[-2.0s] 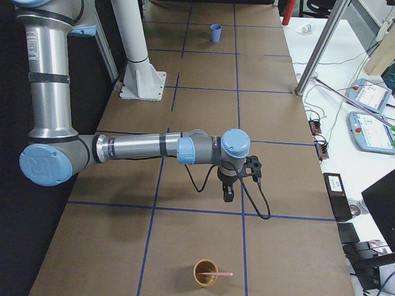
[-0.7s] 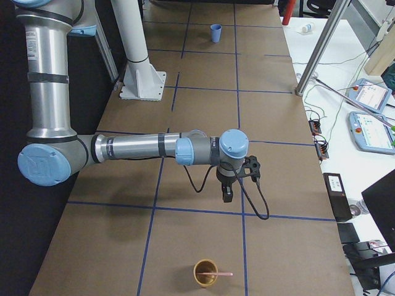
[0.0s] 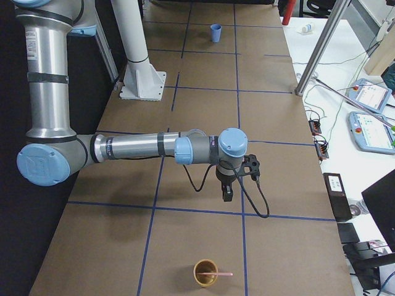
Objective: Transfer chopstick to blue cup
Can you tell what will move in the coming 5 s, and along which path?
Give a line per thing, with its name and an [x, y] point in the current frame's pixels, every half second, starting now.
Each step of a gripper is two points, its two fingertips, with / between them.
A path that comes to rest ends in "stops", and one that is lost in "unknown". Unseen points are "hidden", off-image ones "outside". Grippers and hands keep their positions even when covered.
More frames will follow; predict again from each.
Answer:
blue cup: [216, 33] [216, 33] [216, 33] [216, 33] [216, 33] [219, 34] [222, 36] [221, 49] [218, 63] [215, 78] [215, 81]
robot's left gripper: outside/[221, 0] outside/[222, 4] [224, 8]/[223, 13] [221, 18]/[221, 22] [218, 24]/[217, 28] [216, 28]/[215, 31] [220, 31]/[220, 32] [218, 53]/[218, 53] [214, 69]/[214, 69] [214, 75]/[214, 75] [214, 77]/[214, 77]

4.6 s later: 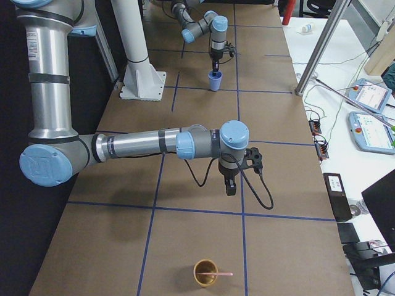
robot's left gripper: [214, 75]/[214, 76] [214, 77]/[214, 78] [214, 69]/[215, 73] [216, 44]/[217, 49] [219, 36]/[220, 42] stops
robot's right gripper: [225, 171]/[229, 192] [225, 171]/[229, 192] [225, 171]/[229, 192] [225, 175]/[228, 196] [224, 194]/[227, 217] [219, 230]/[219, 259] [215, 267]/outside [216, 268]/outside [218, 266]/[216, 295] [222, 264]/[220, 292] [224, 261]/[223, 288]

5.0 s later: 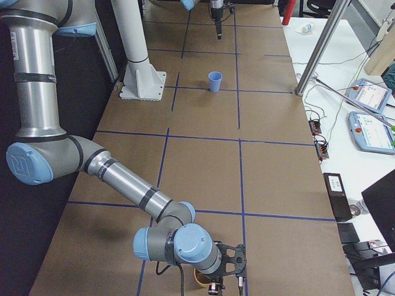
pink chopstick: hidden hidden hidden [229, 251] [235, 229] [239, 191] [242, 139] [244, 86] [241, 59] [230, 61] [222, 66]
robot's right gripper: [224, 262]/[223, 288] [224, 273]/[224, 278] [233, 265]/[233, 268] [243, 250]/[243, 253] [243, 234]/[244, 237] [254, 181]/[254, 183] [268, 110]/[268, 112] [261, 72]/[261, 74] [241, 56]/[240, 57] [228, 58]/[228, 60] [224, 62]/[224, 63]

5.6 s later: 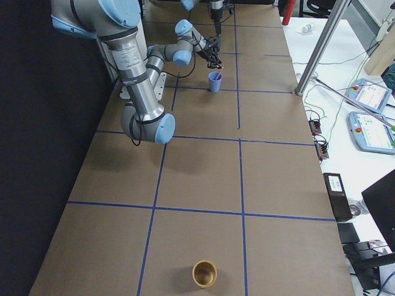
robot's left gripper: [217, 34]/[219, 40] [217, 33]/[218, 39] [216, 28]/[216, 35] [219, 17]/[216, 24] [221, 0]/[218, 6] outside outside stops
robot's right gripper: [221, 65]/[220, 68] [222, 59]/[221, 72] [230, 70]/[229, 83] [238, 91]/[240, 105] [240, 126]/[246, 142] [234, 163]/[242, 184] [222, 192]/[229, 215] [213, 202]/[219, 227] [214, 195]/[220, 217] [215, 189]/[221, 210] [205, 185]/[211, 207]

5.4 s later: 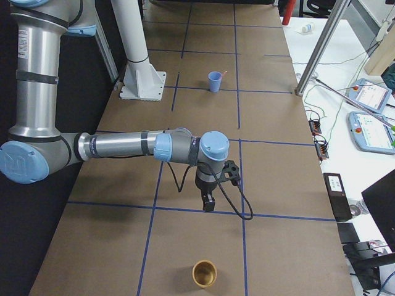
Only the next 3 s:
robot's right gripper: [200, 188]/[206, 209] [200, 186]/[206, 207] [201, 183]/[207, 204] [202, 181]/[208, 201] [201, 179]/[208, 200] stops

